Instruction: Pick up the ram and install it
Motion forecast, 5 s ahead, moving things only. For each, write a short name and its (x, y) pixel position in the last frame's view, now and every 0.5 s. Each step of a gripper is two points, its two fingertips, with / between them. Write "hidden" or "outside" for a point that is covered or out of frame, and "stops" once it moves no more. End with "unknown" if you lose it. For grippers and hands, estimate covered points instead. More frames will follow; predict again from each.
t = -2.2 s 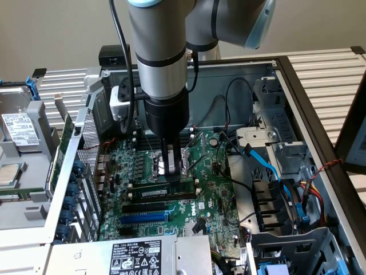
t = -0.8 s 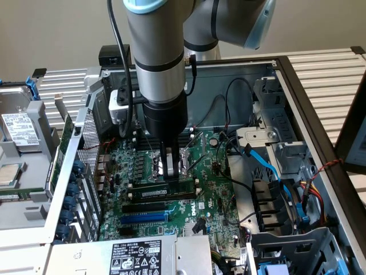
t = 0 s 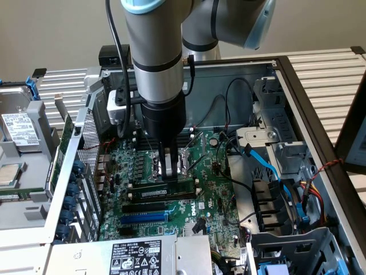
green RAM stick: (164, 191) (164, 191) (164, 191) (164, 190) (164, 188) (164, 186) (164, 184) stops
black robot gripper: (172, 189)/(171, 181) (172, 189)/(171, 182) (172, 188)/(171, 183) (172, 187)/(172, 184) (173, 185)/(172, 182) (173, 183)/(173, 180) (174, 181)/(173, 178) stops

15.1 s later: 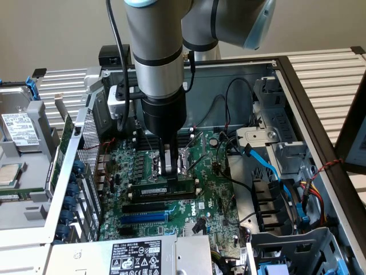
black robot gripper: (172, 186)/(172, 183) (172, 187)/(171, 182) (171, 190)/(170, 180) (166, 186)/(166, 181) (165, 183)/(164, 180) stops

